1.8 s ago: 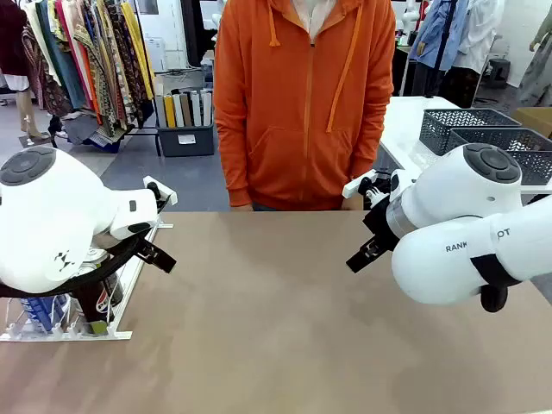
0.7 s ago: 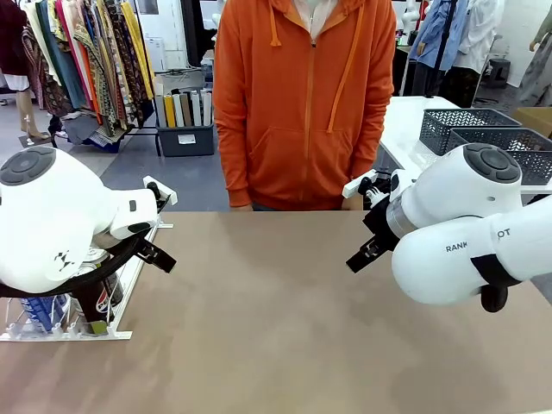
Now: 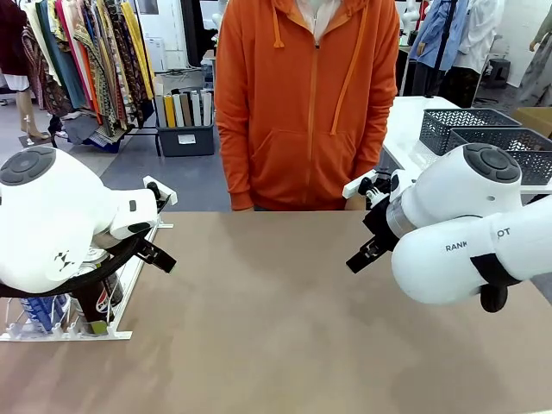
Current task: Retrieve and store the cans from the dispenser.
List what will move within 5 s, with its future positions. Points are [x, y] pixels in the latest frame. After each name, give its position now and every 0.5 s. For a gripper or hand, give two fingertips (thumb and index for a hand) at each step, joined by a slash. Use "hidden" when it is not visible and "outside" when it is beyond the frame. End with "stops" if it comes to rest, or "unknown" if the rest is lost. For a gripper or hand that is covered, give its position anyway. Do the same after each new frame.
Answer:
dark gray plastic basket: [505, 156] [505, 156] [505, 156] [505, 156] [504, 156] [505, 182] [472, 236] [448, 268] stops
hand on the left: [255, 225]/[248, 236] outside outside [466, 154]/[474, 166] [477, 150]/[490, 161] [462, 161]/[474, 175] [410, 186]/[412, 207] [380, 202]/[374, 228] [341, 196]/[335, 209] outside outside
hand on the right: [345, 215]/[349, 226] [351, 212]/[355, 223] [373, 200]/[376, 210] [423, 153]/[421, 164] [453, 126]/[458, 136] [466, 145]/[475, 145] [460, 184]/[474, 184] [454, 203]/[461, 210] [384, 201]/[387, 209] [349, 208]/[355, 218] [358, 211]/[364, 222]
robot's left gripper: [170, 269]/[142, 250] [200, 277]/[172, 270] [63, 159]/[54, 187] outside outside outside [40, 192]/[12, 210] [69, 274]/[26, 257] [76, 271]/[33, 257] [104, 267]/[54, 268] [110, 288]/[61, 290]
robot's right gripper: [380, 249]/[352, 269] [369, 269]/[341, 267] [492, 205]/[497, 164] outside outside outside stops

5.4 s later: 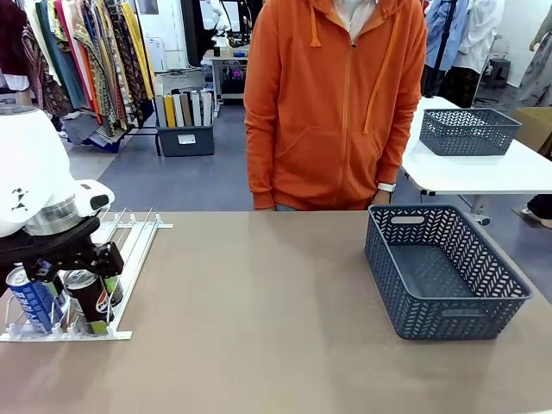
black Pepsi can: [89, 298] [88, 300] [82, 292] [52, 252] [15, 197] [17, 193] [85, 200] [231, 252] [270, 276] [277, 289] [277, 290]
black Pepsi can: [101, 275] [101, 275] [100, 277] [94, 287] [87, 299] stops
hand on the right: [370, 212]/[375, 223] [367, 214]/[372, 225] [346, 215]/[351, 226] [328, 216]/[334, 228] [328, 214]/[334, 225] [343, 215]/[348, 226] [350, 214]/[355, 225] stops
robot's left gripper: [110, 289]/[62, 291] [105, 292]/[73, 294] [104, 291]/[73, 293] [70, 247]/[33, 247] [17, 169]/outside [21, 173]/outside [76, 185]/[37, 194] [270, 247]/[237, 246] [289, 287]/[260, 281] [293, 286]/[265, 279] [298, 283]/[263, 275]

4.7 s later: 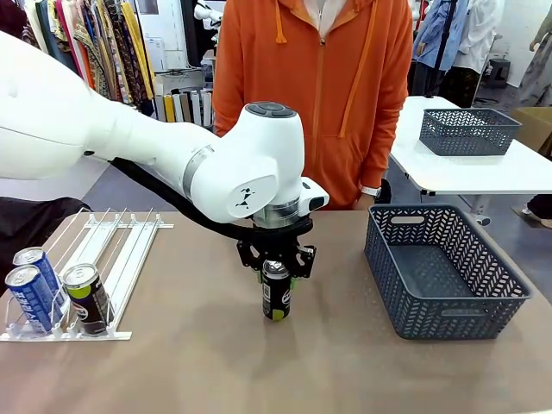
black Pepsi can: [276, 289] [278, 291] [278, 291] [278, 291] [364, 219] [421, 228] [427, 238] stops
hand on the left: outside outside [280, 201]/[279, 208] [297, 260]/[257, 283] [371, 196]/[370, 214] [424, 204]/[435, 216] [390, 204]/[396, 212] [276, 212]/[270, 223] [278, 219]/[272, 230] [278, 221]/[271, 232] outside
hand on the right: [354, 212]/[359, 223] [353, 214]/[358, 225] [351, 214]/[356, 225] [348, 211]/[354, 223] outside outside outside [377, 215]/[381, 226] [379, 213]/[384, 224] [373, 211]/[377, 223] [360, 214]/[364, 225]
robot's left gripper: [292, 286]/[264, 279] [300, 272]/[258, 263] [267, 193]/[215, 194] [85, 140]/[55, 176] outside outside outside outside [80, 215]/[32, 226] [78, 222]/[28, 225] [94, 242]/[45, 244]

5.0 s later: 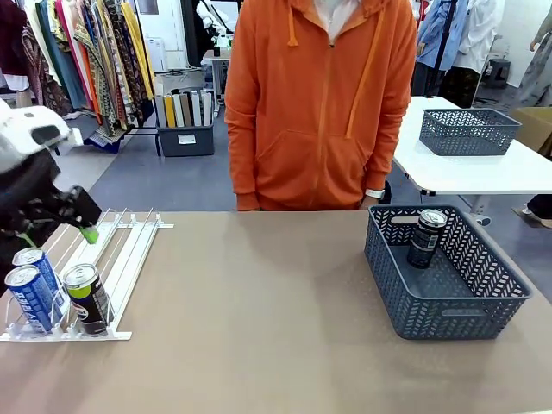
black Pepsi can: [87, 299] [87, 299] [87, 299] [86, 301] [86, 301] [79, 283] [44, 211] [39, 199] [102, 218] [180, 240] [258, 263]
hand on the right: [360, 214]/[364, 225] [340, 216]/[345, 228] stops
robot's left gripper: [94, 242]/[45, 244] [104, 271]/[55, 275] [111, 286]/[64, 289] [109, 291]/[66, 294] [104, 295]/[72, 297] [99, 284]/[66, 286] [58, 195]/[17, 196] [57, 190]/[16, 192] [127, 197]/[93, 198] [289, 254]/[259, 247] [292, 267]/[267, 259]

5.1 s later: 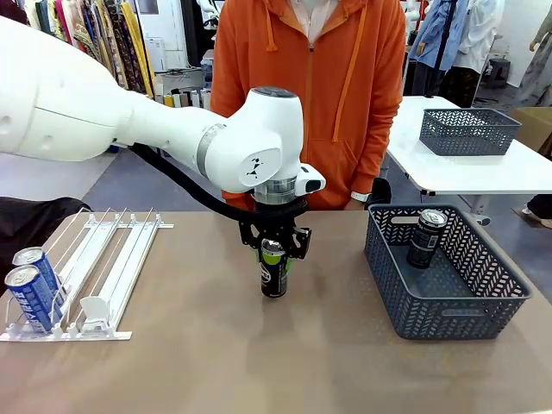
black Pepsi can: [273, 267] [273, 266] [274, 266] [274, 266] [275, 266] [370, 207] [402, 225] [405, 237] stops
hand on the left: outside outside outside [273, 208]/[265, 217] [291, 241]/[273, 254] [374, 179]/[377, 189] [409, 195]/[418, 204] [388, 205]/[394, 214] [323, 208]/[321, 218] [299, 209]/[295, 223] [337, 209]/[337, 229]
hand on the right: [344, 216]/[349, 227] [344, 216]/[349, 227] [345, 216]/[350, 228] [345, 216]/[351, 227] [348, 212]/[353, 223] [354, 211]/[359, 221] [359, 210]/[364, 221] outside outside [392, 214]/[399, 224] [416, 209]/[430, 218]
robot's left gripper: [289, 268]/[264, 260] [287, 265]/[262, 259] [294, 254]/[258, 248] [268, 195]/[222, 198] [79, 134]/[49, 171] outside/[11, 207] outside/[4, 192] outside/[4, 195] outside/[4, 197] [31, 194]/outside [27, 233]/outside

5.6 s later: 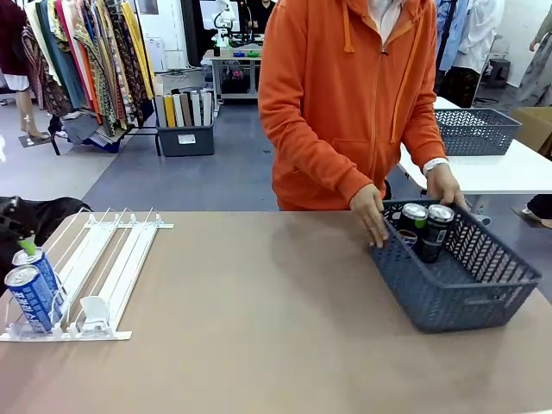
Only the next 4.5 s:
dark gray plastic basket: [453, 265] [495, 200] [505, 160] stops
black Pepsi can: [435, 234] [471, 183] [478, 155] [483, 156] stops
black Pepsi can: [410, 232] [459, 183] [473, 152] [476, 150] stops
blue soda can: [33, 298] [33, 298] [33, 298] [33, 298] [33, 298] [34, 297] [26, 289] hidden hidden hidden
blue soda can: [40, 279] [40, 279] [40, 279] [40, 279] [40, 279] [40, 279] [39, 280] [30, 297] [26, 302] [26, 302]
hand on the left: [382, 209]/[387, 237] [457, 178]/[472, 191] [488, 149]/[501, 162] [448, 164]/[452, 179] [361, 205]/[354, 216] outside outside outside [375, 182]/[373, 194] [417, 141]/[413, 154]
hand on the right: [444, 203]/[467, 210] [457, 157]/[469, 157] [455, 130]/[460, 132] [431, 155]/[434, 159] [380, 207]/[385, 213] [381, 212]/[386, 222] [376, 211]/[381, 222] [369, 198]/[372, 208] [379, 163]/[382, 171] [404, 123]/[409, 130]
robot's left gripper: [30, 252]/outside [47, 278]/outside [64, 291]/[12, 304] [63, 285]/[10, 299] [59, 289]/[16, 301] [54, 292]/[22, 300] [44, 283]/[11, 291] outside outside outside

